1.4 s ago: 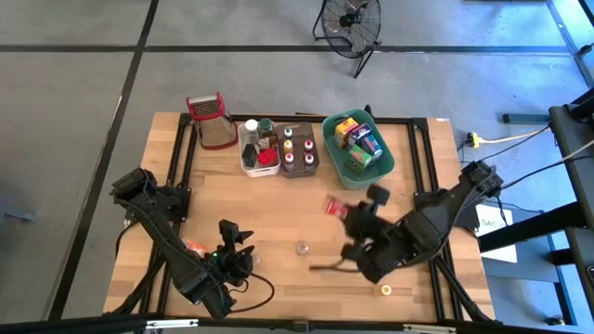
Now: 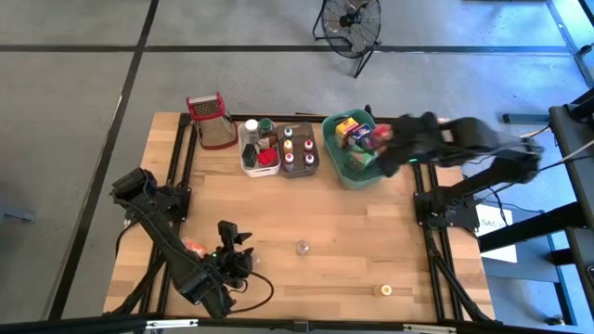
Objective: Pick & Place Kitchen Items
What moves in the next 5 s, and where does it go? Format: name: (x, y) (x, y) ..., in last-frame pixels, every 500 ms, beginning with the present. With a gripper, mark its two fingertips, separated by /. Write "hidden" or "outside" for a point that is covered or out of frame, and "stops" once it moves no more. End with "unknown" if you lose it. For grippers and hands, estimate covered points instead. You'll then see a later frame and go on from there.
red box: (381, 135) (368, 142) (356, 149) hidden hidden hidden hidden hidden (355, 160) stops
green box: (358, 159) hidden hidden hidden hidden (369, 151) (369, 151) hidden (368, 152) stops
robot's left gripper: (251, 234)/(253, 248) (251, 234)/(253, 248) (252, 233)/(253, 246) (252, 234)/(253, 247) (252, 234)/(253, 247) (252, 234)/(253, 247) (252, 234)/(253, 247) (252, 234)/(253, 247) (252, 235)/(254, 248) (255, 238)/(256, 252) (252, 252)/(251, 267)
robot's right gripper: (383, 143)/(389, 137) (383, 154)/(389, 151) (354, 157)/(360, 153) (351, 156)/(358, 152) (349, 154)/(356, 151) (348, 157)/(359, 151) (347, 158)/(361, 151) (338, 174)/(349, 162) (331, 235)/(332, 217) (337, 248)/(337, 229) (337, 249)/(337, 231)

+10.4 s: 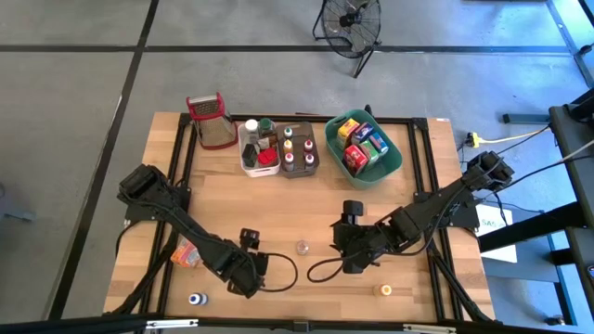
robot's left gripper: (258, 250)/(253, 270) (257, 252)/(254, 273) (256, 252)/(252, 272) (257, 253)/(253, 273) (258, 254)/(254, 274) (259, 254)/(255, 273) (258, 257)/(255, 270) (254, 257)/(251, 269) (252, 248)/(250, 261) (256, 197)/(254, 210) (257, 164)/(258, 176)

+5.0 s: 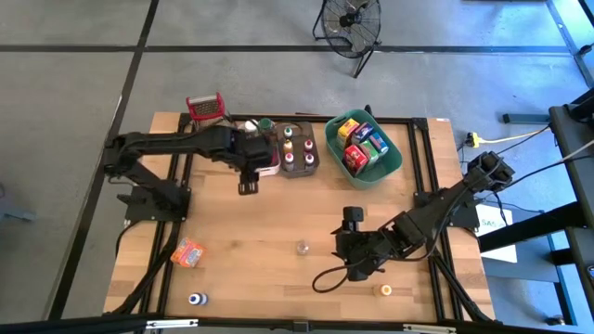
robot's left gripper: (257, 164)/(258, 176) (251, 158)/(254, 168) (249, 149)/(254, 159) (251, 155)/(255, 165) (253, 157)/(258, 167) (254, 155)/(259, 167) (257, 150)/(262, 164) (225, 190)/(233, 202) (228, 193)/(232, 209) (234, 203)/(235, 222) (245, 208)/(242, 228)

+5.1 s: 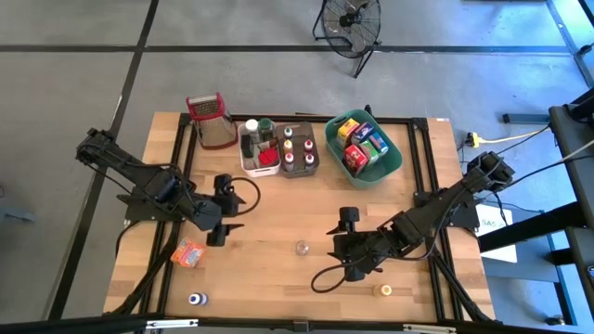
robot's left gripper: (246, 205)/(244, 225) (246, 203)/(245, 223) (248, 199)/(250, 219) (252, 204)/(253, 223) (254, 201)/(254, 220) (255, 196)/(255, 215) (257, 191)/(257, 210) (260, 185)/(259, 204) (269, 187)/(267, 206) (267, 199)/(264, 218) (256, 221)/(253, 240)
robot's right gripper: (328, 253)/(327, 234) (343, 268)/(340, 249) (377, 290)/(379, 271) (378, 297)/(385, 280) (380, 295)/(390, 280) (382, 298)/(393, 285) (380, 296)/(390, 284) (377, 296)/(387, 284) (378, 293)/(385, 285) (377, 289)/(382, 281) (352, 234)/(354, 224)

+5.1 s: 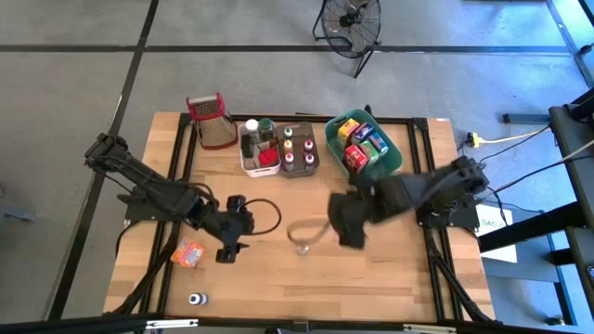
orange bottle with white cap: hidden (308, 147) (306, 139) stops
robot's left gripper: (252, 226)/(249, 245) (254, 238)/(251, 257) stops
robot's right gripper: (344, 220)/(346, 210) (313, 154)/(315, 144) (307, 128)/(310, 121) (305, 136)/(308, 129) (311, 139)/(313, 132) (312, 138)/(315, 132) (312, 141)/(315, 134) (310, 141)/(314, 132) (311, 139)/(316, 128) (312, 128)/(318, 117) (308, 152)/(309, 138)

